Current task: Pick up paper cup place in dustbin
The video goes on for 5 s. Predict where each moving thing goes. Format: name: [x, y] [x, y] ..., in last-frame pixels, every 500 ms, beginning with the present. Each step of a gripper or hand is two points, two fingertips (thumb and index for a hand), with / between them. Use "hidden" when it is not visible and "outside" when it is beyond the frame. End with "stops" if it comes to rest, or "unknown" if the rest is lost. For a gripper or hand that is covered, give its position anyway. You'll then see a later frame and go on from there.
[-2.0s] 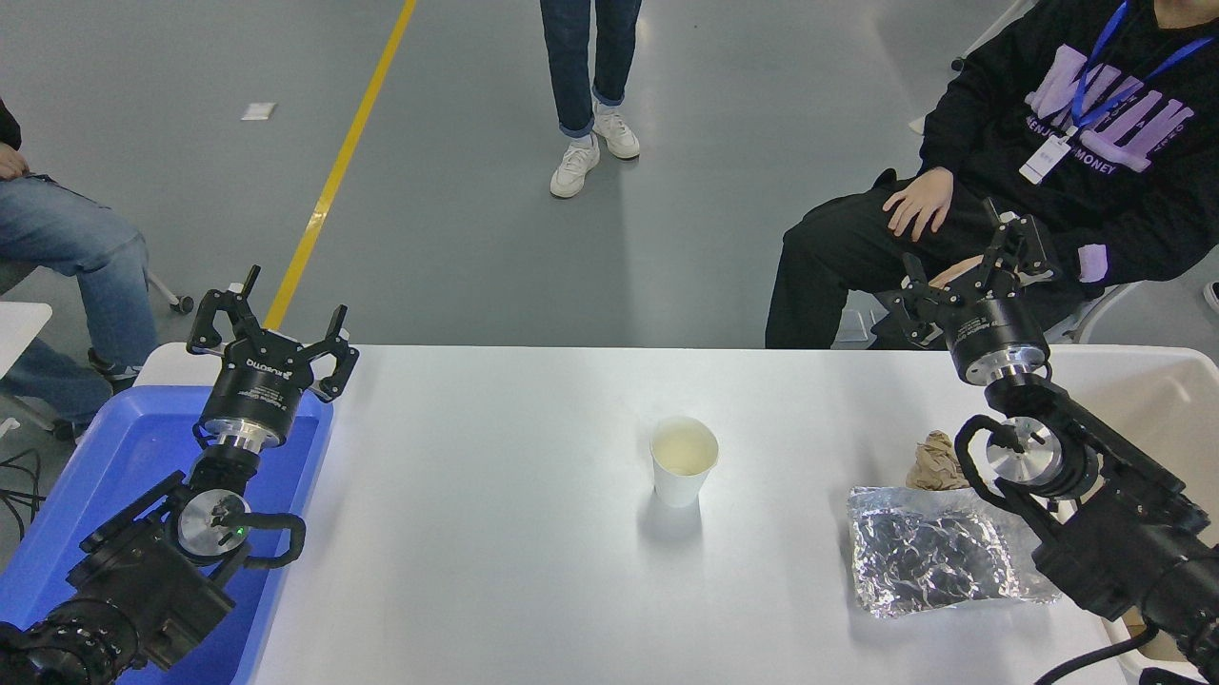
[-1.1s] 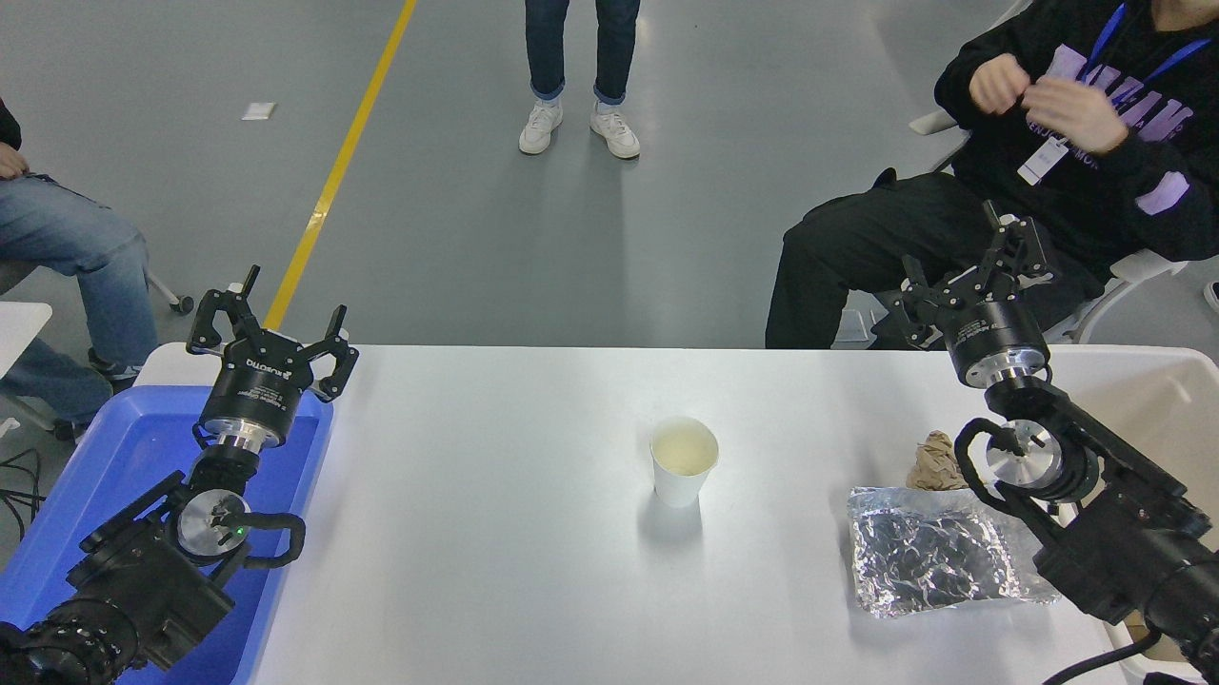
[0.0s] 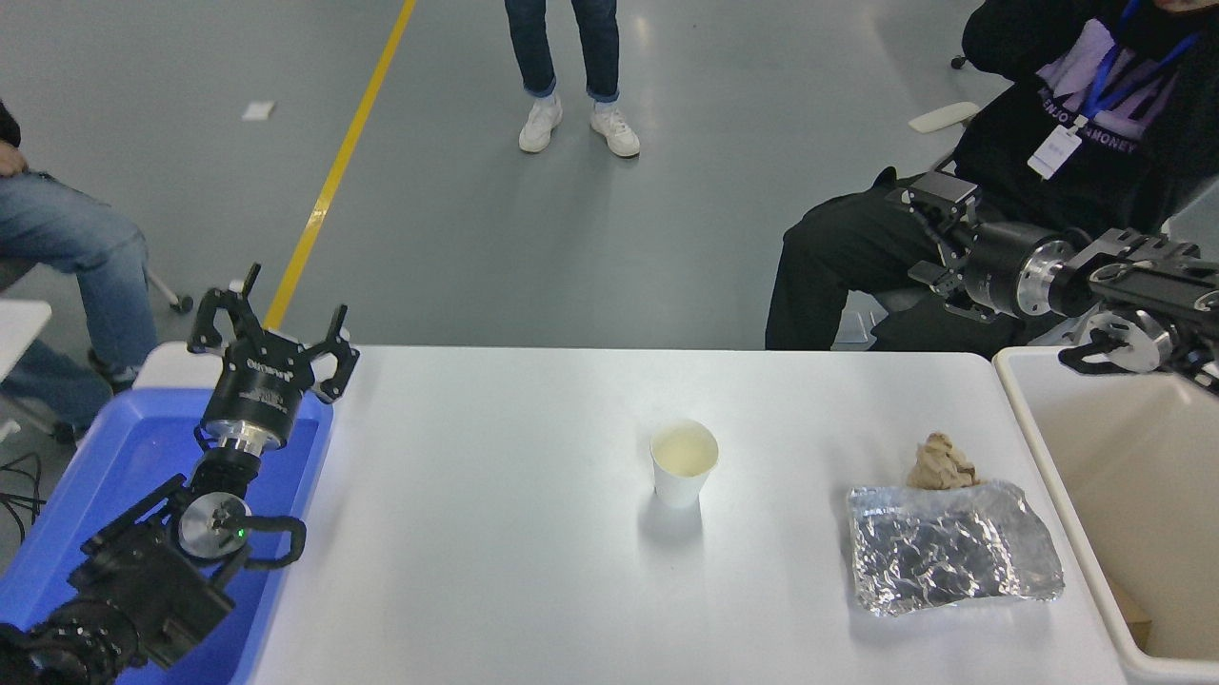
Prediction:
robot's right gripper: [891, 205]/[913, 270] [804, 229]/[874, 264] [744, 312]/[838, 307] [762, 333]/[859, 314] [734, 386]/[822, 372] [729, 415]/[803, 390] [700, 442]/[771, 425] [700, 433]/[764, 432] [709, 444]/[759, 445] [722, 463]/[722, 463] [710, 478]/[710, 478]

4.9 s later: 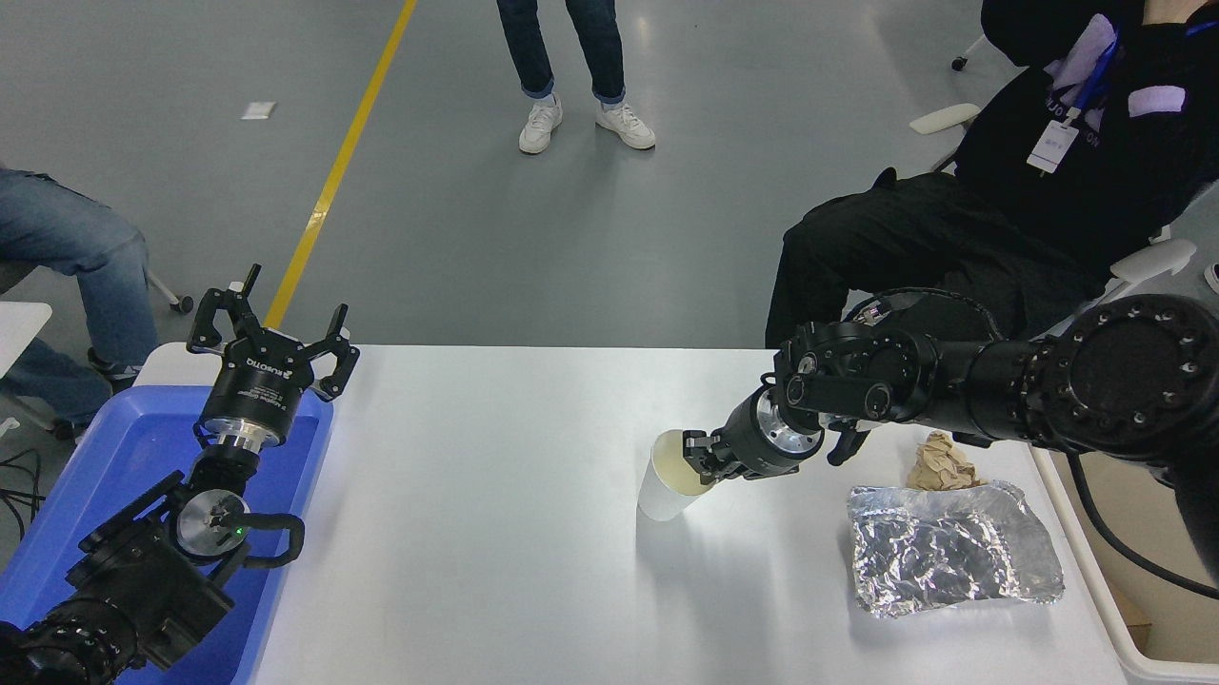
white paper cup: [674, 476] [727, 449] [826, 306] [907, 266] [1045, 263] [1173, 345] hidden [1181, 468] [1178, 476] [1175, 478] hidden
left hand of person in black hoodie: outside outside outside outside outside [1008, 95]/[1004, 116] [1020, 82]/[1014, 102] outside outside outside [869, 196]/[876, 219]
right hand of person in black hoodie: outside outside outside outside outside outside [1040, 135]/[1015, 148] [984, 263]/[952, 258] [968, 297]/[932, 287] stops
robot's right gripper: [713, 480]/[713, 480] [756, 460]/[756, 460] [875, 314]/[875, 314] [950, 247]/[950, 247] [1126, 257]/[1126, 257] outside outside outside outside [1199, 457]/outside [1198, 449]/outside

